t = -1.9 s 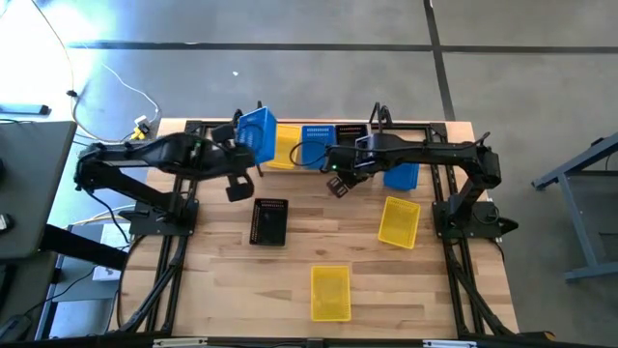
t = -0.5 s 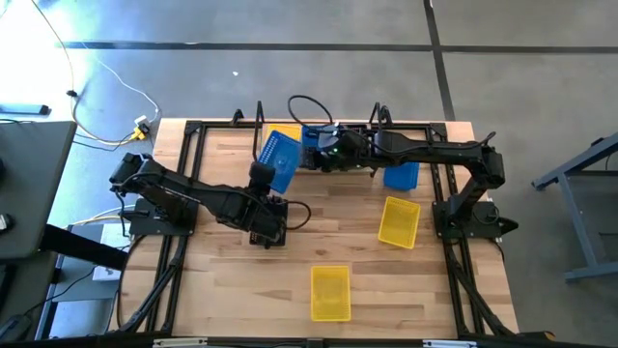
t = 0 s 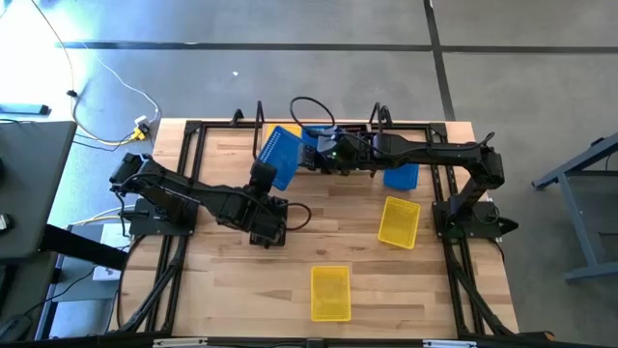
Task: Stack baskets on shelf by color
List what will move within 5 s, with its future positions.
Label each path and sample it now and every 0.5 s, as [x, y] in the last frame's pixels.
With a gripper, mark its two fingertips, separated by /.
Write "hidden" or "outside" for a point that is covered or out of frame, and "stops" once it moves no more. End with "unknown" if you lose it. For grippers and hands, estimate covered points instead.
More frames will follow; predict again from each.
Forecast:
blue plastic basket: [280, 159] [283, 158] [286, 158] [294, 146] [321, 136] [326, 130] [325, 142] [324, 142] [322, 143] stops
robot's left gripper: [268, 178]/[268, 178] [269, 176]/[269, 176] [270, 178]/[268, 181] [270, 175]/[269, 186] [270, 172]/[272, 184] [269, 163]/[274, 174] [267, 161]/[272, 172] [267, 161]/[272, 173] [267, 161]/[272, 173] [267, 161]/[272, 172] [264, 167]/[268, 179]
robot's right gripper: [301, 160]/[306, 162] [303, 154]/[308, 156] [306, 153]/[306, 153] [313, 138]/[313, 138] [335, 124]/[335, 124] [341, 120]/[341, 120] [338, 130]/[338, 130] [335, 131]/[335, 131] [335, 131]/[336, 131] [334, 131]/[337, 131] [338, 158]/[341, 157]

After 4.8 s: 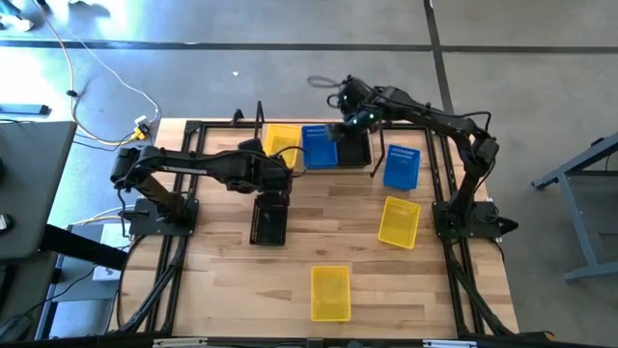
yellow plastic basket: [399, 222] [399, 222] [399, 222] [399, 222] [399, 222] [399, 222] [399, 222] [398, 221] [378, 211] [357, 189] [333, 164]
robot's left gripper: [265, 162]/[270, 174] [259, 176]/[262, 188] [256, 181]/[259, 193] [256, 186]/[260, 198] [255, 186]/[260, 198] [255, 188]/[260, 199] [257, 188]/[261, 199] [257, 188]/[261, 199] [274, 190]/[276, 202] [289, 186]/[290, 200] [295, 182]/[295, 196]
robot's right gripper: [334, 140]/[337, 140] [340, 182]/[343, 181] [364, 216]/[366, 213] [391, 232]/[393, 229] [408, 221]/[412, 220] [412, 228]/[415, 228] [414, 230]/[417, 230] [410, 233]/[413, 234] [395, 227]/[395, 227] [373, 192]/[373, 192] [348, 175]/[348, 175]

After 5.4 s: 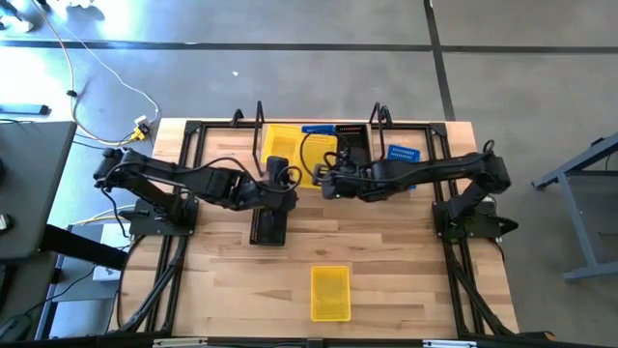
yellow plastic basket: [316, 161] [306, 162] [299, 159] [290, 153] [281, 143] stops
robot's left gripper: [299, 184]/[298, 197] [299, 184]/[298, 195] [295, 184]/[295, 185] [280, 176]/[280, 176] [274, 162]/[274, 162] [275, 158]/[275, 158] [278, 157]/[277, 158] [276, 155]/[276, 161] [279, 153]/[279, 163] [275, 145]/[275, 156] [273, 142]/[274, 153]
robot's right gripper: [331, 171]/[331, 171] [322, 171]/[322, 171] [317, 171]/[318, 171] [317, 161]/[324, 161] [323, 151]/[330, 150] [333, 134]/[341, 133] [337, 130]/[344, 128] [336, 132]/[343, 130] [364, 123]/[372, 123] [400, 131]/[408, 132] [409, 144]/[417, 145]

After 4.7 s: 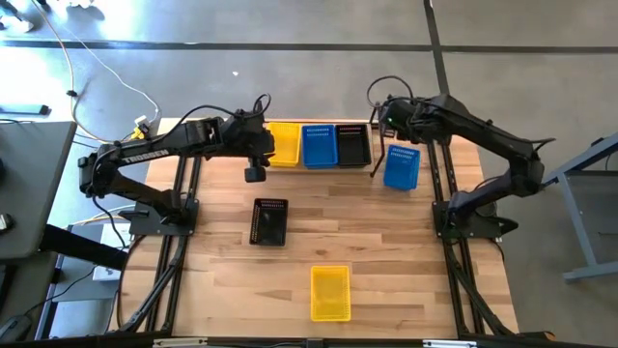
blue plastic basket: [402, 167] [402, 167] [402, 167] [402, 167] [404, 155] [409, 124] [414, 93] [393, 94] [354, 117] [322, 136] [319, 141]
robot's right gripper: [406, 132]/[414, 133] [411, 149]/[419, 151] [412, 160]/[420, 162] [413, 169]/[420, 171] [415, 174]/[416, 174] [425, 161]/[425, 161] [437, 117]/[437, 117] [397, 91]/[397, 91] [347, 120]/[347, 120] [335, 140]/[335, 140] [333, 144]/[333, 144]

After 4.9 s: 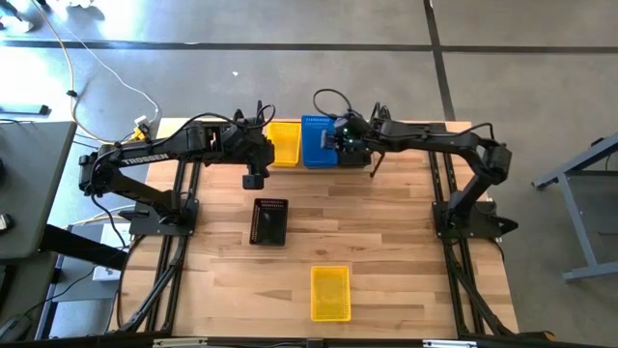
black plastic basket: [269, 222] [269, 222] [269, 222] [269, 222] [269, 222] [271, 222] [275, 222] [279, 222] [288, 217] [294, 214] [296, 218]
robot's left gripper: [273, 150]/[273, 161] [273, 150]/[273, 161] [270, 153]/[270, 164] [257, 183]/[262, 192] [248, 200]/[256, 205] [246, 211]/[254, 214] [246, 215]/[255, 217] [257, 216]/[258, 216] [276, 212]/[276, 212] [281, 207]/[281, 207] [283, 212]/[283, 212]
robot's right gripper: [332, 143]/[332, 143] [332, 143]/[334, 143] [330, 140]/[334, 141] [323, 155]/[326, 154] [318, 180]/[321, 178] [318, 191]/[320, 188] [319, 192]/[321, 189] [320, 197]/[322, 194] [321, 224]/[321, 220] [311, 238]/[309, 228] [307, 245]/[306, 234]

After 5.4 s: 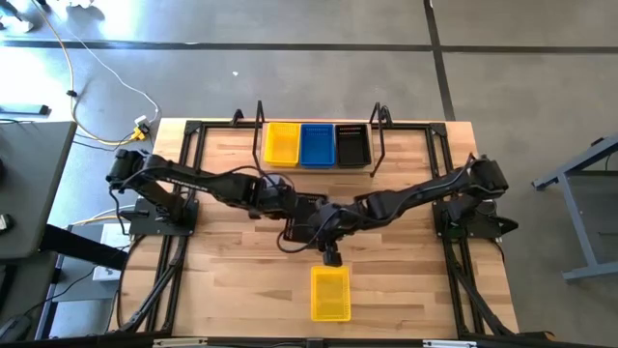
black plastic basket: [306, 217] [305, 211] [307, 215] [315, 213] [332, 180] [347, 149] [353, 138] [351, 140] [352, 139] [352, 143] [352, 144]
robot's left gripper: [293, 213]/[293, 213] [291, 204]/[291, 204] [290, 202]/[294, 203] [288, 189]/[293, 192] [282, 170]/[286, 174] [283, 167]/[287, 170] [288, 159]/[292, 163] [288, 158]/[292, 161] [288, 159]/[292, 162] [289, 165]/[294, 168] [289, 170]/[294, 173]
robot's right gripper: [307, 248]/[306, 238] [308, 238]/[309, 235] [310, 235]/[310, 235] [317, 234]/[317, 234] [331, 206]/[331, 206] [353, 165]/[353, 165] [360, 156]/[360, 156] [360, 158]/[360, 158] [362, 155]/[362, 152] [359, 160]/[359, 154] [356, 167]/[357, 162]

